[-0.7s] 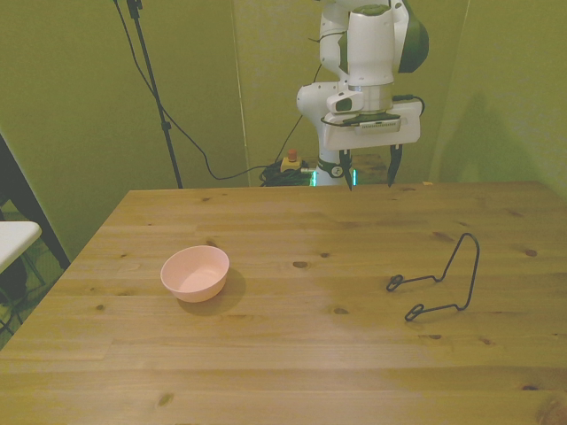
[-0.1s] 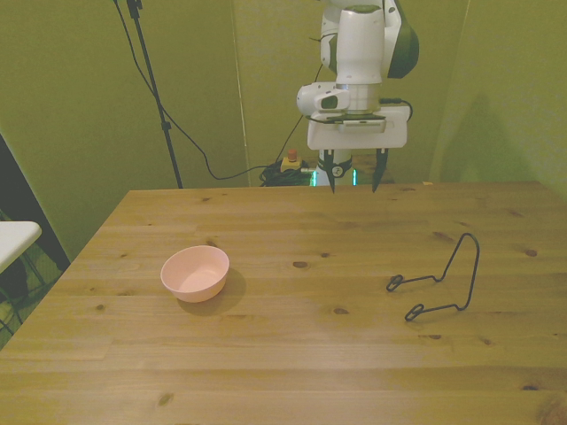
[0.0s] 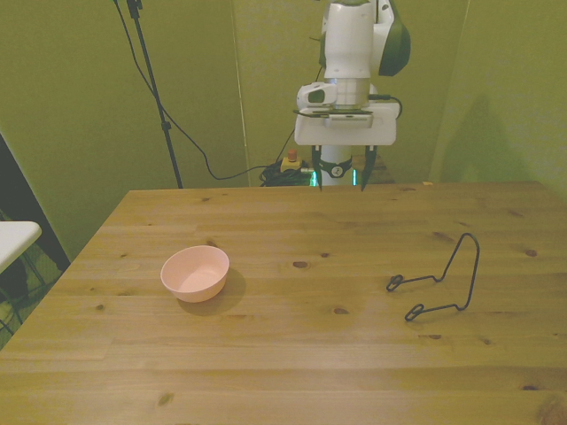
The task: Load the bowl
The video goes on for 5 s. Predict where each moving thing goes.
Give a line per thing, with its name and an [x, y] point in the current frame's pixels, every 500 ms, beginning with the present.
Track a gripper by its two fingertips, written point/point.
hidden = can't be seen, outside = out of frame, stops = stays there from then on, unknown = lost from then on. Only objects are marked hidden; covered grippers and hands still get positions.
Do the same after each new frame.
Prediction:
pink bowl: [195, 274] [195, 274] [195, 274] [195, 274] [195, 274] [195, 274] [195, 270] [229, 257] [317, 239] [386, 232] [415, 236]
robot gripper: [321, 190]/[362, 190] [277, 216]/[319, 219] [233, 242]/[276, 248] [207, 262]/[247, 269] [205, 273]/[240, 279] [213, 276]/[233, 281] [218, 275]/[229, 279] [251, 253]/[260, 260] [342, 228]/[351, 234] [412, 215]/[419, 216] [436, 213]/[443, 211]

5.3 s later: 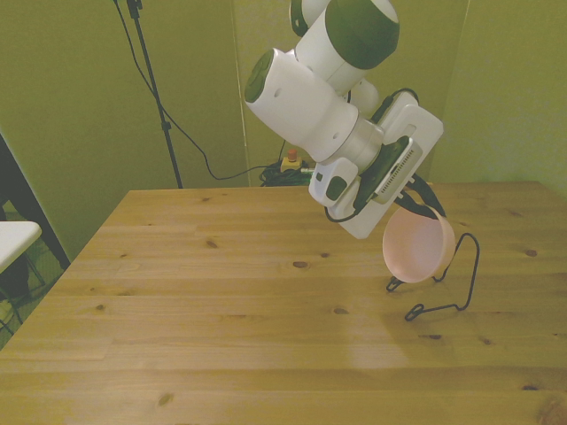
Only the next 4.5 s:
pink bowl: [419, 244] [429, 252] [437, 258] [440, 263] [438, 268] stops
robot gripper: [438, 220]/[446, 217] [446, 228]/[454, 225] [454, 233]/[462, 230] [456, 239]/[464, 236] [454, 245]/[463, 242] [447, 248]/[458, 238] [436, 248]/[452, 229] [426, 248]/[447, 219] [387, 222]/[416, 195] [339, 190]/[380, 168]

